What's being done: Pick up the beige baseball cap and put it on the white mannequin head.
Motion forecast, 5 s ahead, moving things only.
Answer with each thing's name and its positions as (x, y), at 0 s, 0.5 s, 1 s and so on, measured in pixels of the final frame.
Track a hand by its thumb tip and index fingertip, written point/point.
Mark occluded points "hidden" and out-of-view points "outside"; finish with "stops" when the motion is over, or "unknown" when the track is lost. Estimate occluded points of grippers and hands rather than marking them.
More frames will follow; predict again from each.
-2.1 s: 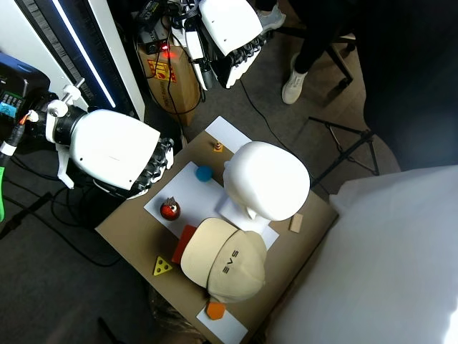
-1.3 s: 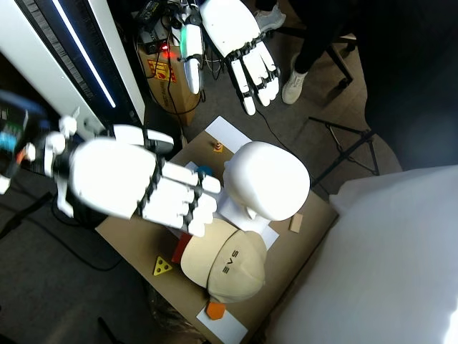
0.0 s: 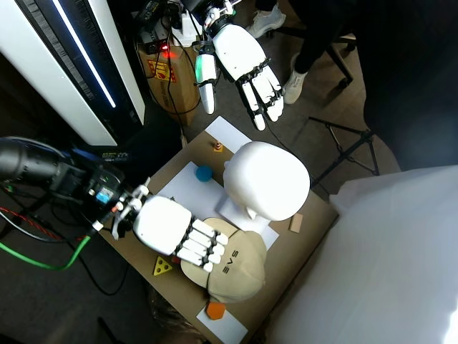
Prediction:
beige baseball cap: (225, 260) (225, 260) (225, 260) (225, 261) (222, 263) (220, 265) (225, 274) (288, 281) (338, 224) (307, 194) (293, 182)
left robot hand: (190, 236)/(227, 240) (193, 249)/(227, 256) (200, 253)/(232, 259) (205, 250)/(237, 254) (207, 253)/(232, 257) (209, 255)/(227, 260) (230, 275)/(248, 281) (299, 271)/(323, 274) (336, 185)/(359, 178) (292, 153)/(310, 144) (260, 141)/(274, 132)
right robot hand: (210, 113)/(261, 129) (214, 113)/(263, 129) (214, 113)/(264, 129) (214, 112)/(263, 128) (213, 112)/(262, 128) (212, 111)/(260, 127) (212, 110)/(260, 127) (216, 108)/(265, 123) (223, 99)/(271, 114) (212, 91)/(259, 106) (198, 84)/(244, 101)

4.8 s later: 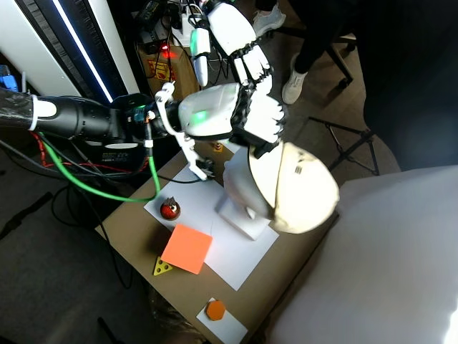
beige baseball cap: (293, 184) (292, 180) (279, 176) (261, 173) (254, 173) stops
left robot hand: (266, 138)/(281, 128) (250, 145)/(265, 138) (230, 152)/(247, 149) (209, 153)/(225, 153) (201, 154)/(216, 156) (202, 153)/(218, 153) (200, 152)/(222, 155) (196, 149)/(227, 153) (192, 145)/(234, 147) (182, 141)/(213, 143) (171, 138)/(193, 139)
right robot hand: (203, 85)/(248, 100) (190, 82)/(238, 102) (188, 88)/(236, 107) (192, 93)/(240, 111) (199, 98)/(247, 114) (208, 109)/(256, 124) (210, 112)/(257, 129) (211, 112)/(259, 128) (210, 105)/(260, 122) (211, 103)/(251, 113) (212, 101)/(242, 103)

